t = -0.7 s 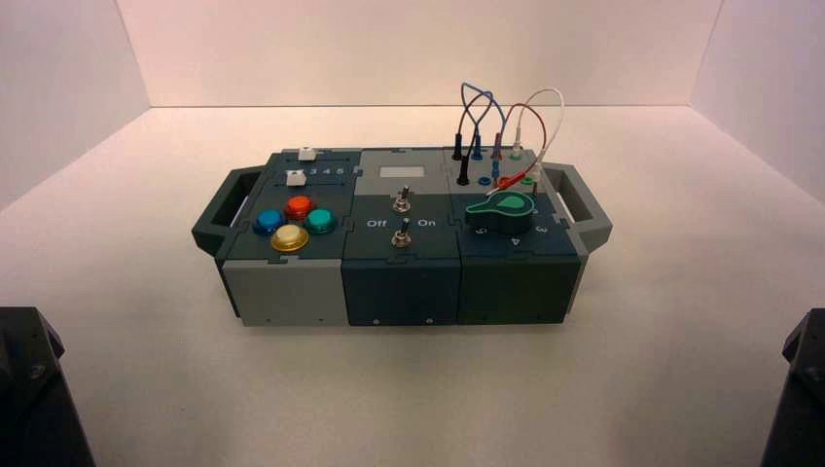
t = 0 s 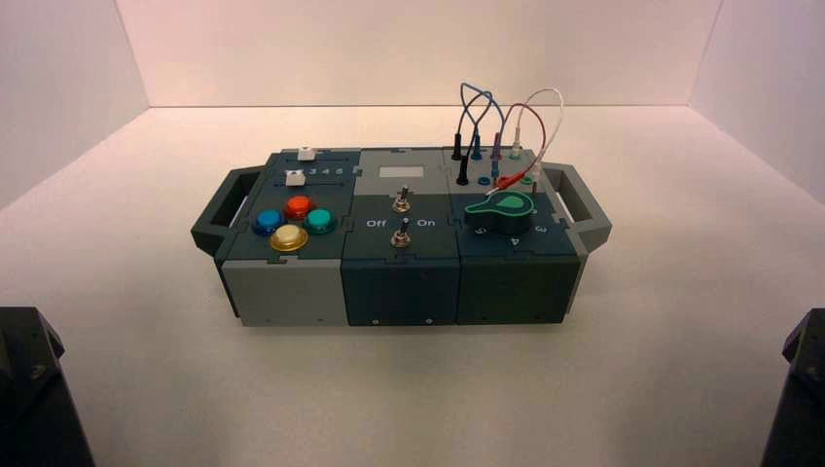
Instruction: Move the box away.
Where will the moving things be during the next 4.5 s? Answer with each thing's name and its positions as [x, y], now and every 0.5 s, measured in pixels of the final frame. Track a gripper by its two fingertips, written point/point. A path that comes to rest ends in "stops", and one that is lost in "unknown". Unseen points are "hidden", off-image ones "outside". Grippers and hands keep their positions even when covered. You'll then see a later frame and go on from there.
gray control box: [401, 232] [401, 232] [401, 232] [401, 232] [401, 232] [401, 232] [401, 227] [400, 213] [400, 199] [400, 191]
robot's left gripper: outside outside [161, 73]/[161, 73] [250, 187]/[250, 187] [261, 251]/[261, 251] [266, 292]/[266, 292] [287, 300]/[287, 300] [285, 284]/[285, 284] [292, 243]/[292, 243] [297, 224]/[297, 224]
robot's right gripper: outside [557, 13]/[557, 13] [509, 134]/[509, 134] [510, 222]/[511, 223] [528, 259]/[528, 260] [527, 287]/[528, 287] [515, 302]/[515, 302] [492, 292]/[493, 292] [486, 254]/[486, 254] [483, 226]/[483, 226]

